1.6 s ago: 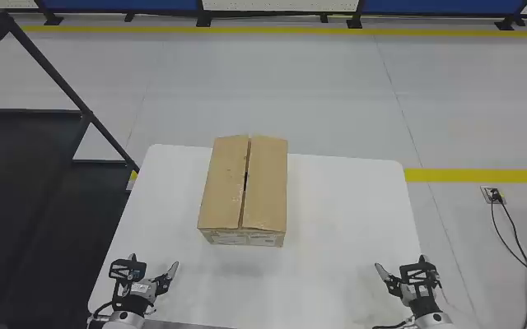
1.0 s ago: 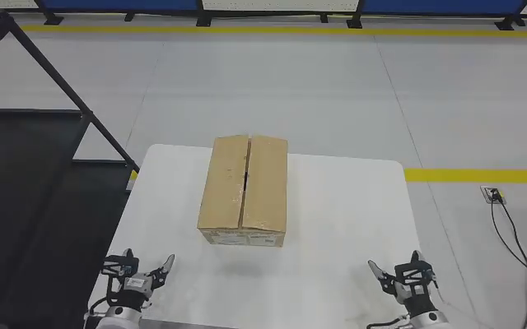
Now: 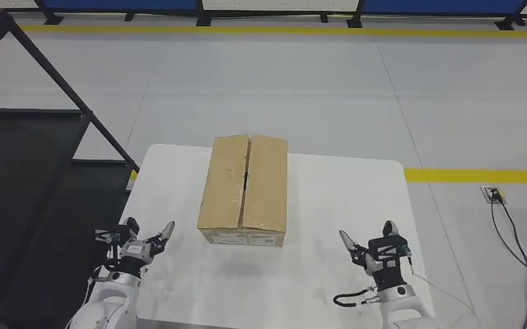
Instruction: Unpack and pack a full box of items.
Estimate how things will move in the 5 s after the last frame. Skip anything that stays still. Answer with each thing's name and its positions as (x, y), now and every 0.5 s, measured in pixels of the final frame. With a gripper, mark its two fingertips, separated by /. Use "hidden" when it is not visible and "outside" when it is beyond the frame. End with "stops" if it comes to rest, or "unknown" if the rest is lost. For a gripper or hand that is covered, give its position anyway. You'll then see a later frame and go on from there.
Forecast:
brown cardboard box: (245, 191) (245, 191) (245, 191) (249, 191) (255, 192) (255, 192) (255, 192) (255, 194) (255, 198) (257, 201) (260, 200)
robot's left gripper: (128, 220)/(176, 223) (141, 210)/(186, 211) (157, 209)/(201, 213) (174, 211)/(217, 218) (185, 213)/(227, 223) (188, 214)/(230, 225) (186, 216)/(227, 226) (178, 214)/(220, 221) (177, 220)/(218, 232) (193, 227)/(231, 250) (210, 227)/(246, 255)
robot's right gripper: (337, 233)/(390, 222) (327, 225)/(384, 213) (295, 235)/(350, 209) (290, 240)/(337, 211) (284, 242)/(325, 210) (273, 233)/(308, 204) (269, 222)/(292, 200) (277, 205)/(278, 205) (282, 210)/(282, 210) (279, 222)/(298, 206) (283, 241)/(328, 209)

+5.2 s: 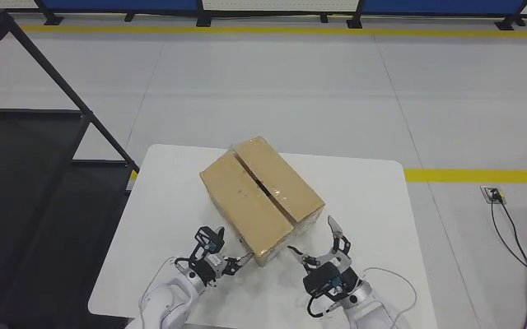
brown cardboard box: (261, 199) (263, 197) (264, 193) (264, 189) (265, 188) (266, 187) (266, 187) (268, 187) (272, 189) stops
robot's left gripper: (219, 227)/(254, 257) (223, 224)/(257, 252) (175, 214)/(214, 224) (158, 209)/(198, 212) (152, 209)/(192, 209) (152, 208)/(191, 207) (158, 189)/(194, 183) (176, 182)/(212, 182) (187, 187)/(223, 195) (190, 196)/(225, 206) (172, 190)/(211, 192)
robot's right gripper: (286, 249)/(332, 215) (271, 265)/(311, 229) (264, 256)/(303, 225) (281, 241)/(324, 216) (300, 232)/(347, 212) (287, 234)/(336, 210) (299, 214)/(346, 201) (312, 206)/(352, 199) (321, 203)/(355, 195) (321, 202)/(354, 194) (327, 198)/(361, 195)

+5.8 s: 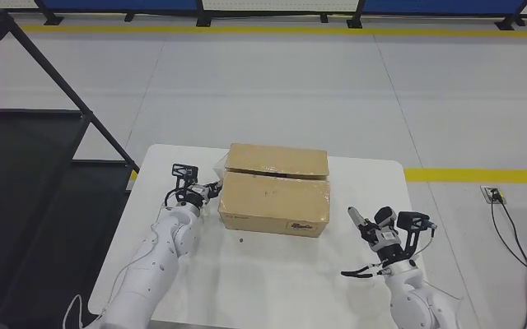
robot's left gripper: (191, 172)/(228, 178) (182, 166)/(220, 170) (167, 175)/(207, 178) (162, 194)/(204, 199) (164, 195)/(203, 202) (175, 185)/(212, 196) (160, 180)/(201, 187) (138, 186)/(180, 183) (122, 195)/(164, 183) (125, 199)/(163, 183) (120, 197)/(154, 177)
robot's right gripper: (347, 209)/(383, 209) (341, 206)/(377, 206) (337, 205)/(373, 203) (331, 203)/(366, 200) (329, 203)/(364, 199) (334, 207)/(369, 204) (333, 206)/(369, 204) (329, 203)/(365, 199) stops

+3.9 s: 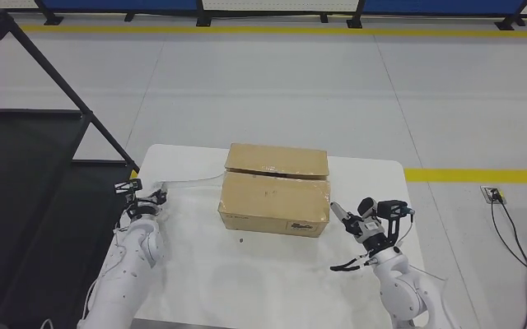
robot's left gripper: (126, 192)/(168, 183) (125, 199)/(163, 183) (117, 201)/(152, 179) (134, 184)/(167, 173) (150, 184)/(182, 179) (177, 195)/(210, 201) (186, 197)/(218, 208) (181, 203)/(211, 216) (169, 197)/(204, 201) (184, 195)/(218, 201) (182, 198)/(216, 205)
robot's right gripper: (330, 204)/(365, 200) (330, 205)/(365, 200) (327, 204)/(362, 199) (326, 199)/(359, 195) (326, 178)/(346, 181) (320, 171)/(334, 180) (314, 178)/(325, 184) (310, 186)/(321, 188) (315, 188)/(326, 190) (330, 188)/(339, 192) (331, 186)/(334, 188)

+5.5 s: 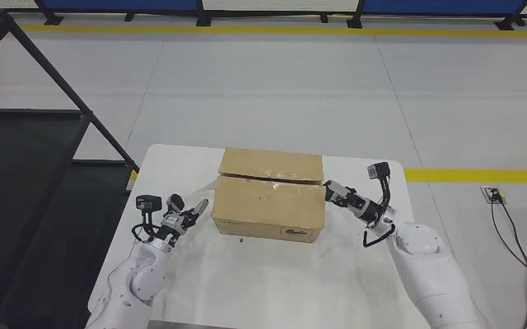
robot's left gripper: (176, 197)/(208, 201) (174, 191)/(205, 198) (177, 191)/(205, 203) (189, 209)/(216, 234) (186, 211)/(216, 235) (187, 212)/(217, 237) (191, 214)/(219, 239) (192, 214)/(221, 239) (194, 215)/(222, 240) stops
robot's right gripper: (330, 183)/(322, 186) (345, 196)/(322, 194) (327, 245)/(314, 222) (337, 251)/(319, 229) (362, 217)/(337, 207) (351, 192)/(327, 202) (328, 168)/(312, 195) (317, 147)/(302, 178) (317, 137)/(301, 167) (316, 135)/(299, 165) (319, 114)/(305, 146)

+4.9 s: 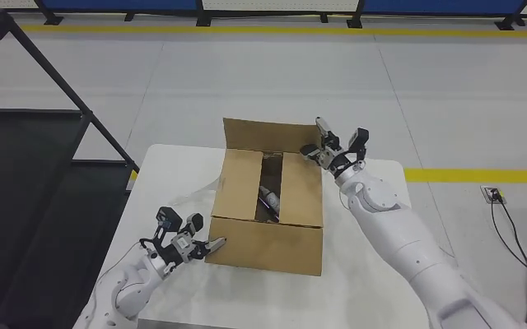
robot's left gripper: (198, 215)/(226, 241) (199, 216)/(227, 242) (198, 216)/(225, 242) (197, 215)/(224, 241) (198, 214)/(224, 241) (198, 214)/(225, 241) (197, 215)/(224, 242) (197, 216)/(224, 243) (185, 207)/(213, 231) (164, 201)/(194, 218) (155, 196)/(185, 208)
robot's right gripper: (319, 117)/(304, 148) (318, 108)/(307, 140) (312, 107)/(309, 140) (303, 114)/(304, 148) (300, 115)/(301, 149) (300, 113)/(301, 148) (306, 114)/(308, 148) (311, 114)/(311, 148) (281, 116)/(278, 146) (272, 125)/(272, 152) (244, 155)/(259, 177)

